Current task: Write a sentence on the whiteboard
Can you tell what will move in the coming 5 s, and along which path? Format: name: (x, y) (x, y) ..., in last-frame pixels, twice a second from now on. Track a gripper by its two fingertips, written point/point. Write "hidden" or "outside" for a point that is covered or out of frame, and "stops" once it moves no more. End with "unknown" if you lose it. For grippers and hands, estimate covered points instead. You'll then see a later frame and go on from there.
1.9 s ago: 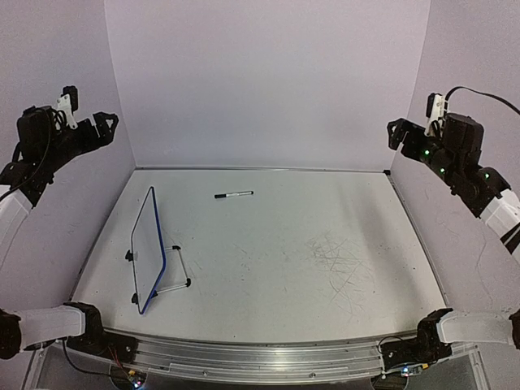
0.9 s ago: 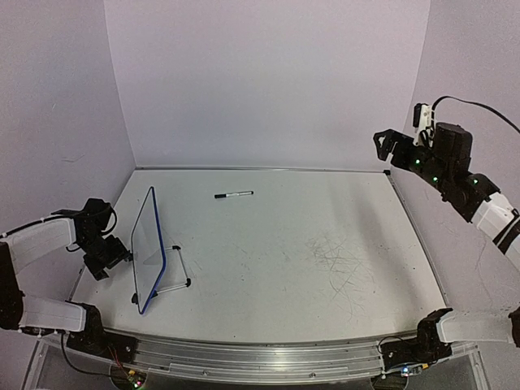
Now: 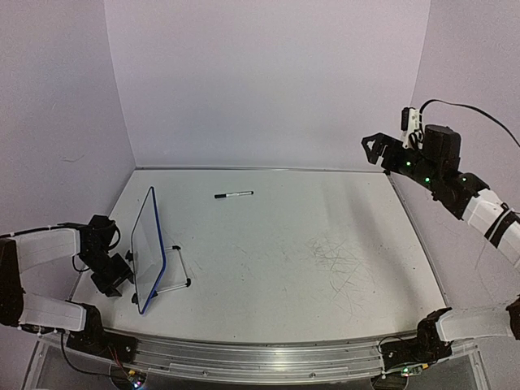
blue-framed whiteboard: (149, 250) (150, 250) (156, 248) (173, 243) (187, 237) (208, 226) (209, 224) (208, 224) (215, 223) (223, 221) (244, 219)
robot's left gripper: (120, 294)/(132, 283) (125, 295)/(136, 287) (130, 294)/(141, 288) (145, 290)/(157, 284) (164, 288)/(176, 282) (197, 279)/(210, 271) (191, 277)/(208, 266) (153, 258)/(177, 252) (162, 249)/(181, 255) (176, 247)/(181, 249) (201, 256)/(205, 256)
robot's right gripper: (364, 141)/(390, 151) (362, 141)/(388, 152) (358, 147)/(384, 157) (352, 153)/(378, 163) (339, 165)/(364, 174) (327, 172)/(353, 179) (317, 182)/(344, 188) (294, 187)/(322, 190) (295, 189)/(324, 190) (299, 186)/(329, 189) (310, 195)/(342, 197)

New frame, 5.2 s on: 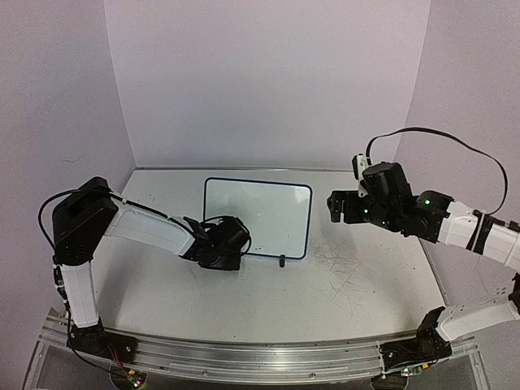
blue-framed whiteboard: (258, 219) (265, 220) (267, 220) (267, 220) (272, 221) (280, 223) (284, 224) (288, 225) (291, 226) stops
robot's left gripper: (226, 260)/(230, 261) (233, 266)/(251, 268) (190, 226)/(215, 224) (182, 217)/(206, 213) (187, 219)/(211, 216) (208, 224)/(227, 222) (223, 231)/(237, 230) (228, 238)/(240, 238) (243, 241)/(246, 241) (251, 241)/(255, 242) (199, 208)/(217, 201)
robot's right gripper: (328, 202)/(361, 202) (298, 236)/(330, 235) (285, 273)/(304, 271) (285, 266)/(299, 265) (294, 259)/(297, 259) (311, 259)/(315, 259) (319, 257)/(323, 256) (312, 253)/(331, 249) (329, 227)/(349, 226) (330, 230)/(350, 228) (326, 214)/(358, 211)

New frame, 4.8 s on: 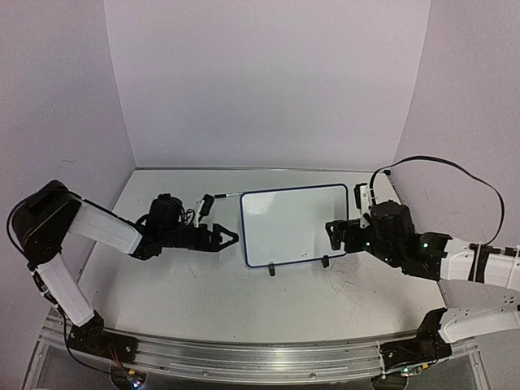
white marker pen: (235, 194) (235, 194) (235, 194) (237, 190) (237, 188) (238, 189) (237, 193) (233, 202) (230, 211) stops
black marker cap: (220, 196) (220, 196) hidden hidden hidden (223, 188) hidden hidden (214, 219) (214, 219) (215, 223)
robot's left gripper: (221, 238)/(237, 237) (206, 190)/(227, 183) (221, 194)/(240, 202) (227, 194)/(239, 203) (227, 178)/(241, 187) (232, 183)/(246, 194) (233, 187)/(244, 196) (226, 203)/(237, 210) (223, 214)/(235, 220) (222, 213)/(235, 218) (222, 217)/(229, 220)
robot's right gripper: (327, 225)/(358, 223) (331, 211)/(364, 208) (347, 203)/(380, 202) (345, 207)/(378, 206) (336, 211)/(369, 209) (332, 207)/(365, 207) (329, 207)/(362, 207) (331, 205)/(363, 205) (331, 205)/(363, 205) stops

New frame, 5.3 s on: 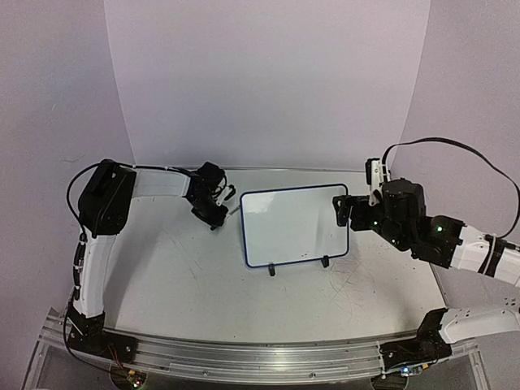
white marker pen: (228, 216) (204, 183) (240, 173) (277, 183) (281, 190) (282, 190) (284, 188) (286, 185) (284, 179) (280, 182) (277, 186)
black marker cap: (215, 226) hidden (257, 192) (260, 201) (262, 208) (262, 208) (263, 205) (264, 202) (261, 196) (254, 195) (254, 196)
robot's left gripper: (218, 223)/(221, 224) (191, 211)/(194, 212) (231, 167)/(234, 168) (263, 203)/(265, 205) (255, 197)/(268, 209) (256, 206)/(258, 211) (266, 210)/(266, 211) (268, 209)/(267, 209) (262, 201)/(263, 203) (255, 199)/(256, 202) (257, 201)/(258, 204)
robot's right gripper: (335, 199)/(368, 199) (328, 171)/(363, 173) (286, 161)/(310, 163) (278, 183)/(286, 186) (278, 191)/(279, 191) (284, 181)/(285, 181) (284, 187)/(284, 187) (285, 186)/(286, 185) (290, 178)/(300, 174) (276, 182)/(283, 182) (261, 190)/(267, 190)

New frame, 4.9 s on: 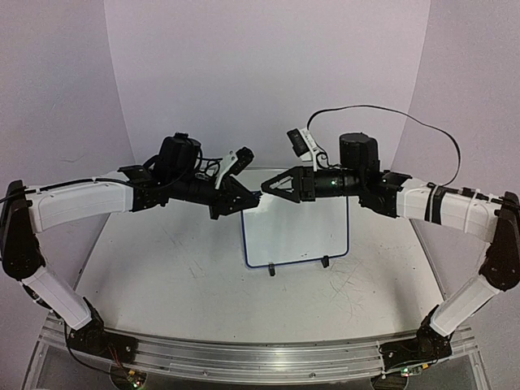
white marker pen: (277, 184) (276, 191) (273, 195) (272, 202) (271, 203) (272, 205) (326, 176) (354, 163) (363, 161) (373, 159) (377, 163)
black marker cap: (254, 195) (253, 200) (250, 206) (249, 211) (248, 213) (249, 213) (217, 218) (200, 229) (192, 245) (185, 260) (184, 261)
robot's left gripper: (257, 200)/(258, 203) (255, 204)/(256, 207) (251, 210)/(252, 213) (250, 215)/(251, 218) (249, 217)/(250, 220) (249, 217)/(250, 219) (211, 215)/(213, 217) (190, 254)/(193, 255) (183, 260)/(187, 261) (177, 258)/(190, 260) (174, 236)/(198, 238)
robot's right gripper: (263, 187)/(269, 188) (265, 194)/(269, 195) (266, 200)/(269, 200) (264, 206)/(265, 206) (263, 208)/(264, 208) (267, 207)/(268, 208) (342, 170)/(342, 170) (368, 154)/(370, 154) (372, 160)/(374, 160) (373, 159)/(375, 159) (376, 163)/(378, 163)

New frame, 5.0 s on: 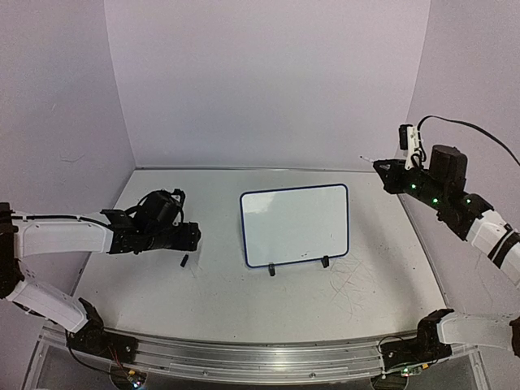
white marker pen: (377, 163) (379, 168) (379, 169) (341, 173) (298, 184) (272, 197) (273, 197) (271, 201) (270, 206) stops
robot's left gripper: (174, 233)/(199, 235) (188, 208)/(212, 208) (204, 207)/(222, 204) (224, 221)/(236, 220) (234, 224)/(242, 223) (244, 225)/(247, 225) (248, 228)/(249, 228) (251, 226)/(251, 227) stops
robot's right gripper: (376, 164)/(378, 164) (377, 169)/(380, 169) (378, 170)/(380, 171) (333, 174)/(336, 173) (290, 189)/(292, 188) (268, 200)/(270, 198) (269, 199)/(271, 198) (277, 196)/(280, 194) (271, 204)/(273, 203) stops

